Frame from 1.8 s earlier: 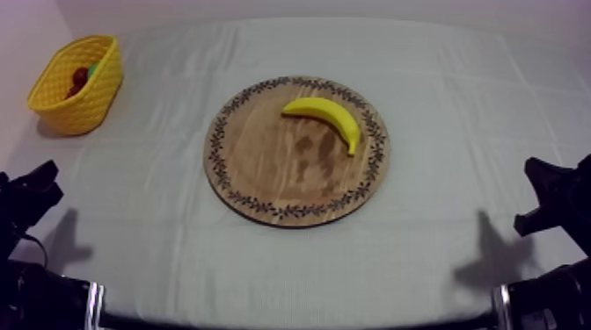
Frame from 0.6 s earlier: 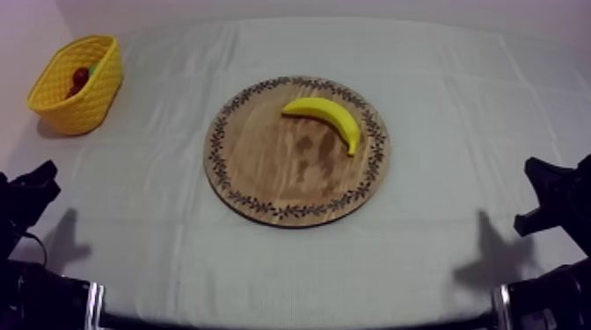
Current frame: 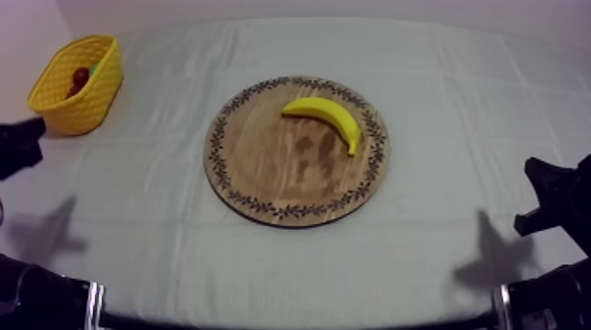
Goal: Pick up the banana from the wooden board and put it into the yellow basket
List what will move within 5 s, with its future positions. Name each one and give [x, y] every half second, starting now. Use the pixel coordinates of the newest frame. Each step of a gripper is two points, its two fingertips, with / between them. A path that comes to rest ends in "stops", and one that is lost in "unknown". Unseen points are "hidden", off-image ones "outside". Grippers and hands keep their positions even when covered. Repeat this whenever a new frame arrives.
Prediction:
yellow banana: [328, 116] [328, 116] [328, 116] [328, 116] [328, 116] [328, 116] [328, 116] [328, 116] [331, 121] [324, 103] [245, 56]
left gripper: [42, 121]/[41, 156] [52, 52]/[39, 76] [99, 11]/[70, 36] [197, 19]/[160, 43] [274, 51]/[241, 75] [305, 81]/[287, 101] [315, 99]/[311, 118] [318, 108]/[316, 132] [319, 115]/[317, 135] [308, 100]/[305, 115] outside

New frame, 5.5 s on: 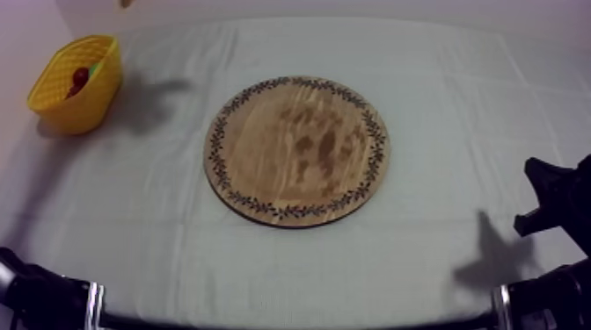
yellow banana: [125, 2] [70, 4] [62, 10] [65, 29] [63, 50] [69, 89] [69, 96] stops
left gripper: outside outside [74, 6]/[69, 18] [72, 20]/[65, 38] [68, 38]/[59, 61] [58, 65]/[30, 68] [29, 53]/[2, 60] [15, 57]/[1, 75] [9, 72]/[7, 100] [37, 130]/[45, 165] [54, 165]/[67, 204]

